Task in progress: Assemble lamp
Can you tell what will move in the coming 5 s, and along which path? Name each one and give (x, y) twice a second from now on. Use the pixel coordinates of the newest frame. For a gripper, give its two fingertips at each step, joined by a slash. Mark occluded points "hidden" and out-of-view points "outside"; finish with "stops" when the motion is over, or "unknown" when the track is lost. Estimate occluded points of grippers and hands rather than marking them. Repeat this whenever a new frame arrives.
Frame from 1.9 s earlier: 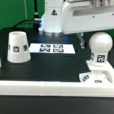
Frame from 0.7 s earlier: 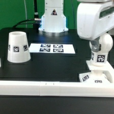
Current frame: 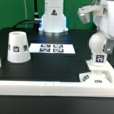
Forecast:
white lamp bulb: (100, 49) (100, 49) (100, 49) (99, 49) (99, 49) (99, 49) (99, 48) (98, 48) (99, 48) (99, 48) (98, 48)
white lamp base: (96, 74) (96, 74) (96, 75) (95, 75) (95, 75) (96, 74) (96, 74) (96, 74) (96, 74) (96, 74) (93, 73)
gripper: (108, 52)/(101, 44) (109, 52)/(94, 44) (106, 51)/(94, 45) (101, 51)/(96, 45) (95, 51)/(102, 45) (93, 50)/(105, 45) (88, 48)/(108, 46) (87, 46)/(110, 47) (89, 45)/(110, 48) (93, 44)/(110, 49) (100, 44)/(109, 50)

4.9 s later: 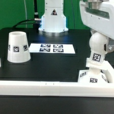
white lamp bulb: (99, 48) (92, 47) stops
white lamp base: (94, 73) (88, 73) stops
gripper: (98, 44)/(108, 50) (103, 43)/(110, 50) (98, 36)/outside (93, 34)/(112, 38) (73, 31)/(94, 32) (52, 29)/(71, 29) (44, 29)/(65, 28) (37, 28)/(58, 26) (29, 28)/(49, 26) (17, 30)/(37, 28) (17, 36)/(36, 33)

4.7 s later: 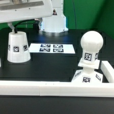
white lamp shade: (19, 47) (19, 47) (20, 47) (26, 46) (40, 43) (56, 33) (65, 19) (72, 14) (78, 11) (84, 13) (87, 24)
gripper: (17, 33)/(36, 30) (18, 37)/(36, 35) (24, 39)/(32, 37) (28, 39)/(30, 38) (40, 36)/(42, 36) (65, 24)/(66, 24) (77, 6)/(79, 5) (78, 4)/(80, 4) outside (99, 0)/outside (104, 12)/(106, 11)

